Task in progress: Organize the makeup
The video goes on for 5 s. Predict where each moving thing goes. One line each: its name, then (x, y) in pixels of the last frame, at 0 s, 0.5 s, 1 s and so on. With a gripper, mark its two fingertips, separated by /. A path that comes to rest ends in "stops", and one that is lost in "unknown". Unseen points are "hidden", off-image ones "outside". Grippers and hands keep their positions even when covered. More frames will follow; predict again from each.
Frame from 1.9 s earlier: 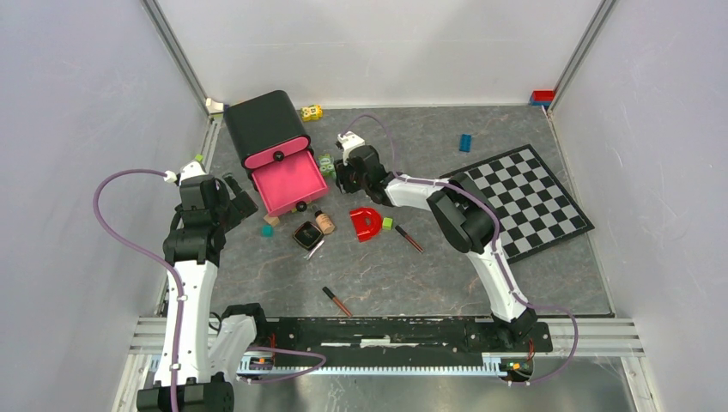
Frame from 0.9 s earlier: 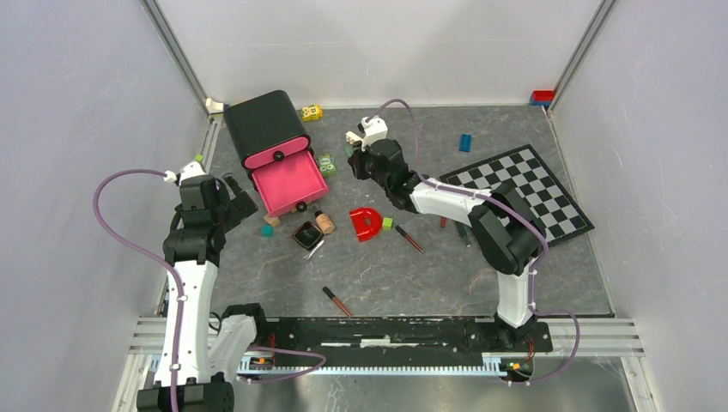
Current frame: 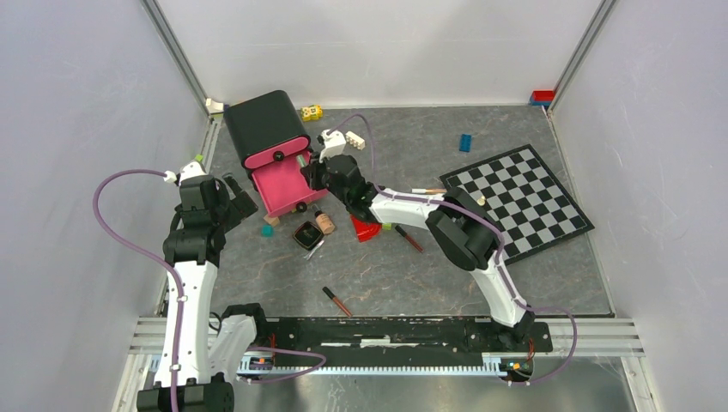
green tube: (303, 165) (305, 172) hidden hidden (304, 180) stops
robot's right gripper: (302, 169)/(306, 168) (305, 174)/(309, 173) (305, 176)/(309, 175) (302, 178)/(311, 174) (297, 159)/(307, 153) (355, 187)/(369, 180) (423, 204)/(439, 199) (435, 206)/(449, 205) (437, 212)/(447, 212) stops

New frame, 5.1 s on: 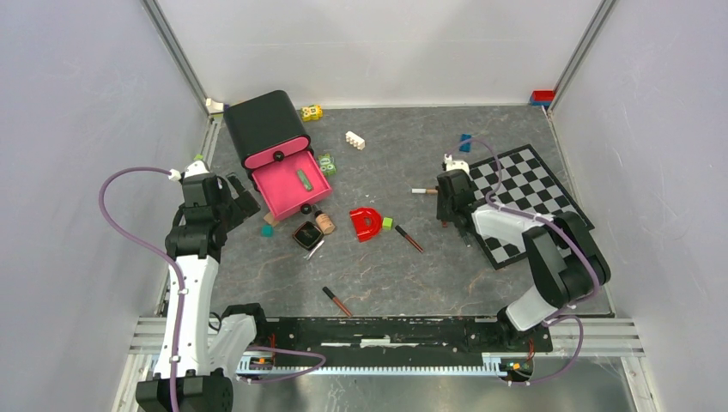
short red lip gloss with black cap: (444, 214) (426, 193) (376, 186) (325, 180) (293, 175) (293, 175) (292, 175) (292, 175) (292, 177) (292, 179) (286, 186)
robot's right gripper: (442, 211)/(445, 211) (436, 186)/(439, 186) (353, 176)/(355, 176) (310, 177)/(313, 176) (290, 177)/(292, 176) (292, 180)/(294, 180) (294, 179)/(296, 178) (293, 178)/(295, 178) (294, 180)/(297, 178) (294, 181)/(299, 179) (311, 164)/(318, 161)

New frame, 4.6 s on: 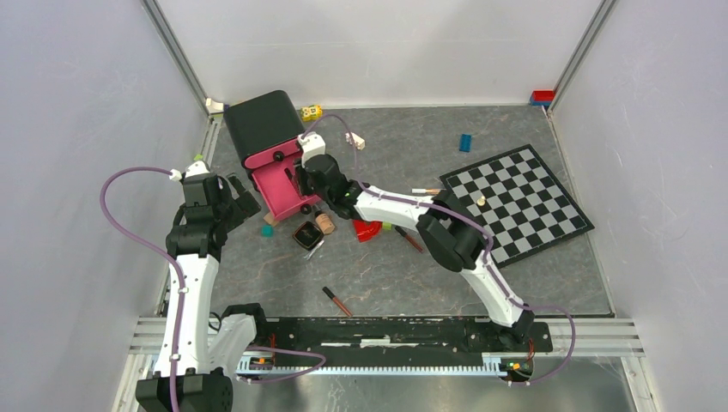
short red lip gloss with black cap: (292, 181) (284, 188) (275, 196) stops
slim dark red lip gloss: (408, 238) (408, 238) (408, 238) (409, 237) (410, 231) (397, 202) (363, 188) (322, 179) (301, 174) (295, 173) (290, 177)
robot's right gripper: (295, 177)/(300, 175) (332, 170)/(340, 166) (409, 224)/(419, 218) (407, 242)/(417, 235) (412, 238)/(414, 236) (403, 208)/(405, 207) (348, 173)/(350, 172) (308, 172)/(310, 171) (300, 176)/(302, 175) (295, 177)/(297, 176) (288, 180)/(289, 179)

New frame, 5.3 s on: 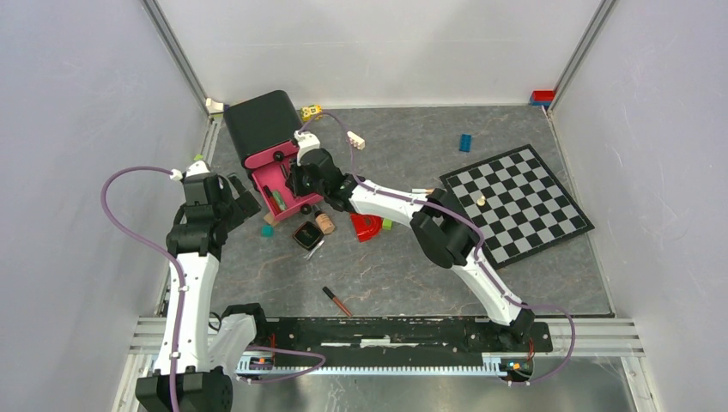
slim dark red lip gloss: (288, 179) (288, 180) (289, 181) (290, 183) (289, 184) (287, 184) (286, 188) (286, 193) stops
robot's right gripper: (288, 182)/(290, 181) (288, 182)/(290, 181) (290, 184)/(292, 183) (292, 186)/(294, 185) (291, 187)/(293, 186) (287, 188)/(289, 187) (286, 190)/(288, 189) (285, 190)/(290, 188) (298, 178)/(304, 175) (342, 205)/(349, 200) (331, 279)/(338, 272)

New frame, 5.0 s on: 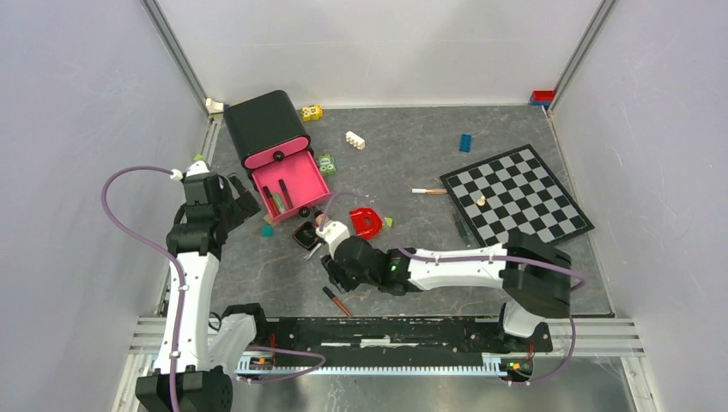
orange-brown lip gloss with black cap: (337, 302) (337, 302) (337, 302) (336, 276) (335, 233) (317, 201) (302, 179) (299, 180) stops
robot's right gripper: (331, 279)/(339, 271) (332, 298)/(340, 289) (333, 302)/(338, 296) (336, 298)/(338, 296) (336, 237)/(338, 236) (306, 189)/(308, 188) (299, 176)/(301, 175) (297, 177)/(299, 177) (294, 176)/(296, 176) stops

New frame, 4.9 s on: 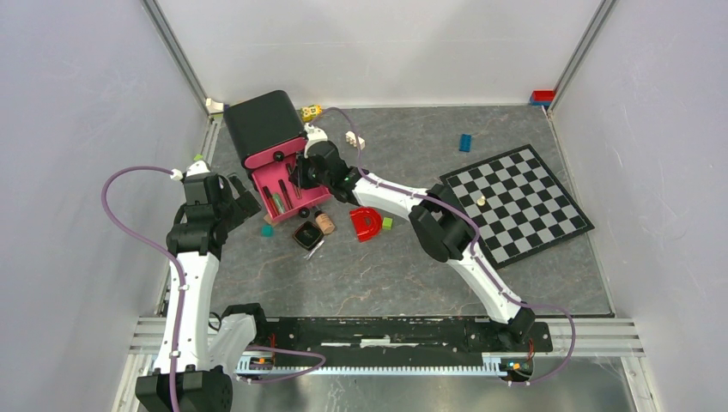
beige concealer tube with white cap: (429, 191) (429, 191) (429, 191) (429, 191) (429, 191) (429, 191) (429, 191) (420, 191) (405, 189) (353, 170) (318, 155)
robot's right gripper: (292, 177)/(294, 177) (290, 178)/(294, 177) (291, 171)/(295, 169) (328, 160)/(338, 153) (405, 176)/(413, 163) (424, 195)/(428, 182) (427, 198)/(431, 186) (430, 196)/(432, 191) (413, 194)/(413, 194) (355, 172)/(355, 172) (317, 159)/(317, 159)

